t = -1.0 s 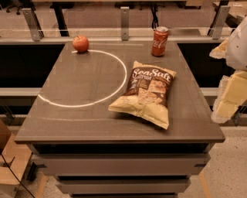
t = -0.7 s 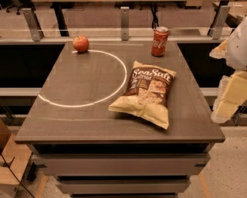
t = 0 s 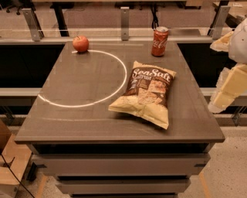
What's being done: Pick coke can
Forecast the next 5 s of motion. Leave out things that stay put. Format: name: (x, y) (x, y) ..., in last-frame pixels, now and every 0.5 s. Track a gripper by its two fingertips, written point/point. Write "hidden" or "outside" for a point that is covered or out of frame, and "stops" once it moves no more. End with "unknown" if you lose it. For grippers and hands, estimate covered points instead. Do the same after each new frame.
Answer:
robot gripper: (213, 109)/(211, 47) (213, 96)/(213, 42) (207, 87)/(213, 38) (198, 79)/(211, 34) (185, 67)/(205, 29) (175, 58)/(198, 27) (173, 58)/(195, 27) (165, 51)/(185, 28) (155, 47)/(171, 30) (149, 46)/(161, 31) (149, 44)/(156, 33)

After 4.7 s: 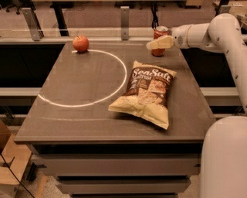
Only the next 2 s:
red coke can: (160, 41) (157, 42) (157, 40) (159, 32) (162, 12)
robot gripper: (148, 46)/(159, 31) (149, 43)/(154, 34) (151, 39)/(154, 33) (153, 31)/(156, 25) (155, 11)/(158, 6)

